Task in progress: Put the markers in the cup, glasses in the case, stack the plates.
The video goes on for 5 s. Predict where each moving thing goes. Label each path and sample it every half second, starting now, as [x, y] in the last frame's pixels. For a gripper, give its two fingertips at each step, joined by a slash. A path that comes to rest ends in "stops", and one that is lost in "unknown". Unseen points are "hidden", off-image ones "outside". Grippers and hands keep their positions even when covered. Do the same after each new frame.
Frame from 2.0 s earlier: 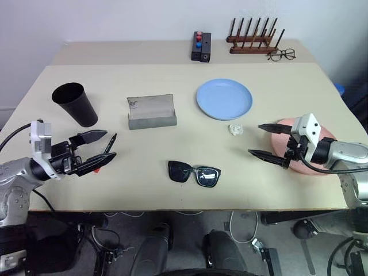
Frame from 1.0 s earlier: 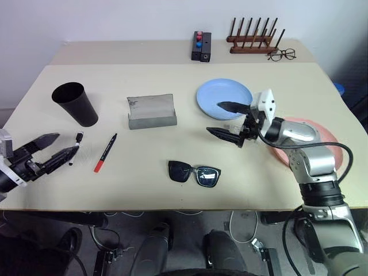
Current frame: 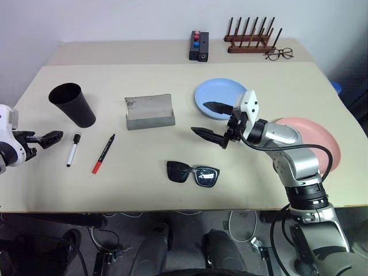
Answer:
white marker with black cap: [75, 149] [75, 149] [75, 149] [72, 152] [56, 172] [54, 175] [53, 175] [54, 177] [69, 163] [82, 127] [65, 98]
left gripper: [36, 133]/[63, 133] [48, 143]/[76, 150] [63, 147]/[86, 153] [68, 158]/[74, 159] [49, 182]/[55, 182] [36, 164]/[60, 169] [47, 160]/[71, 167] [57, 161]/[71, 164] [75, 147]/[80, 148] [84, 110]/[88, 112] [59, 82]/[64, 84]
right gripper: [202, 104]/[191, 128] [201, 107]/[190, 131] [202, 109]/[190, 132] [204, 110]/[191, 133] [202, 112]/[191, 136] [200, 114]/[188, 138] [199, 117]/[187, 140] [200, 118]/[188, 140] [201, 115]/[190, 138] [203, 110]/[193, 134] [205, 104]/[193, 127]

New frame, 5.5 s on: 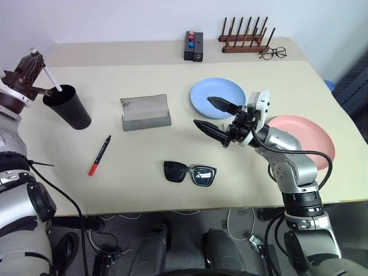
white marker with black cap: [47, 70] [65, 93] [72, 103] hidden [72, 103] [72, 103] [72, 103] [72, 103] hidden [72, 103] [72, 103]
black marker with red cap: [104, 154] [104, 154] [104, 154] [104, 154] [104, 154] [103, 155] [101, 155] [107, 135] [92, 76] [60, 29] hidden
left gripper: [35, 54]/[41, 55] [41, 64]/[61, 66] [73, 64]/[97, 70] [91, 120]/[115, 122] [95, 134]/[117, 137] [102, 140]/[116, 141] [107, 141]/[112, 141] [111, 121]/[115, 122] [88, 58]/[92, 60] [48, 18]/[56, 19] [51, 47]/[61, 48]
right gripper: [207, 98]/[193, 120] [208, 100]/[194, 122] [208, 99]/[194, 120] [205, 97]/[191, 119] [204, 99]/[190, 120] [203, 100]/[189, 122] [203, 101]/[189, 123] [203, 103]/[191, 124] [207, 100]/[196, 121] [213, 93]/[199, 113] [211, 94]/[197, 114]

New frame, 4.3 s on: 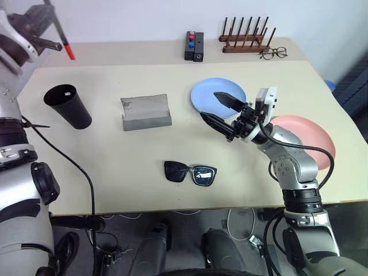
gray glasses case: [149, 112] [149, 112] [149, 112] [149, 112] [147, 112] [144, 113] [143, 115] [142, 116] [129, 129] [126, 146] [125, 160]
left gripper: [47, 6]/[53, 8] [50, 36]/[59, 37] [53, 65]/[64, 65] [68, 67]/[86, 71] [110, 77]/[129, 87] [152, 110]/[164, 124] [153, 116]/[161, 126] [155, 120]/[159, 123] [141, 135]/[144, 140] [136, 156]/[139, 162] [135, 169]/[138, 177]
right gripper: [213, 93]/[200, 113] [211, 94]/[197, 114] [209, 94]/[195, 115] [210, 93]/[196, 114] [214, 95]/[199, 116] [221, 103]/[206, 122] [223, 105]/[206, 125] [218, 103]/[202, 124] [217, 103]/[201, 124] [217, 108]/[202, 129] [215, 122]/[207, 149]

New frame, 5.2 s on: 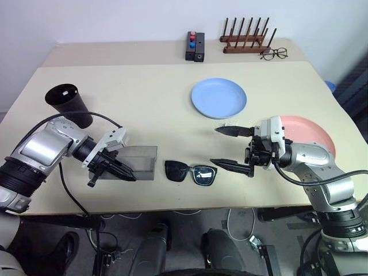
gray glasses case: [124, 163] [125, 168] [128, 170] stops
black sunglasses: [192, 174] [192, 174] [192, 174] [192, 174] [192, 174] [192, 173] [191, 173] [188, 161] [156, 152] [135, 162] [124, 171]
left gripper: [133, 172]/[136, 180] [138, 173]/[140, 184] [153, 156]/[151, 176] [184, 145]/[179, 168] [199, 156]/[191, 177] [200, 163]/[193, 180] [196, 166]/[194, 174] [193, 155]/[192, 161] [162, 145]/[163, 152] [142, 155]/[144, 161] [130, 165]/[133, 170]
right gripper: [214, 129]/[209, 160] [215, 131]/[210, 161] [218, 135]/[213, 164] [229, 136]/[223, 164] [233, 136]/[225, 164] [234, 136]/[225, 163] [235, 137]/[226, 163] [233, 134]/[224, 161] [231, 133]/[222, 160] [229, 132]/[220, 159] [228, 135]/[221, 163]

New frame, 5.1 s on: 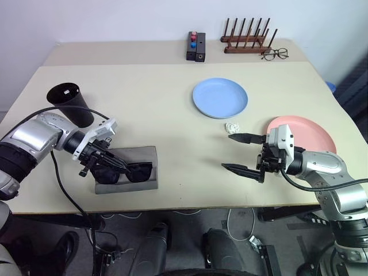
gray glasses case: [127, 170] [127, 171] [127, 173] [128, 174] [128, 175] [128, 175] [128, 175] [128, 175] [127, 182] stops
black sunglasses: [122, 173] [125, 176] [127, 177] [128, 179] [128, 179] [128, 179] [128, 179] [128, 179] hidden hidden hidden
left gripper: [128, 167]/[131, 172] [132, 172]/[135, 177] [134, 173]/[133, 184] [133, 175]/[129, 192] [134, 174]/[127, 192] [140, 148]/[138, 155] [128, 131]/[130, 135] [131, 152]/[132, 155] [133, 165]/[135, 168] [131, 154]/[132, 158] [148, 106]/[149, 117]
right gripper: [228, 136]/[221, 164] [224, 135]/[218, 164] [225, 134]/[219, 163] [226, 133]/[219, 161] [226, 132]/[219, 160] [225, 130]/[218, 158] [221, 128]/[214, 156] [221, 126]/[214, 154] [223, 127]/[216, 155] [224, 129]/[216, 156] [250, 116]/[234, 138]

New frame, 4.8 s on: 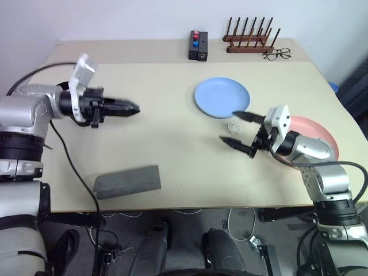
pink plate: [304, 144] [304, 144] [304, 143] [272, 121] [240, 99] [226, 97] [222, 97] stops
crumpled white paper ball: [233, 129] [233, 129] [233, 129] hidden hidden [233, 129] [233, 128] [233, 127] [233, 126] [226, 114] [215, 104]
left gripper: [139, 107]/[140, 111] [161, 106]/[162, 126] [167, 114]/[167, 138] [158, 110]/[163, 131] [150, 105]/[159, 125] [151, 102]/[163, 122] [157, 103]/[168, 124] [159, 105]/[169, 126] [162, 107]/[171, 128] [156, 102]/[169, 121] [152, 103]/[167, 120]
right gripper: [232, 113]/[219, 137] [276, 122]/[258, 140] [278, 150]/[273, 154] [252, 130]/[249, 135] [227, 111]/[224, 116] [216, 93]/[206, 108] [229, 93]/[214, 108] [232, 108]/[222, 118] [235, 123]/[229, 128] [234, 103]/[225, 109] [231, 83]/[217, 92]

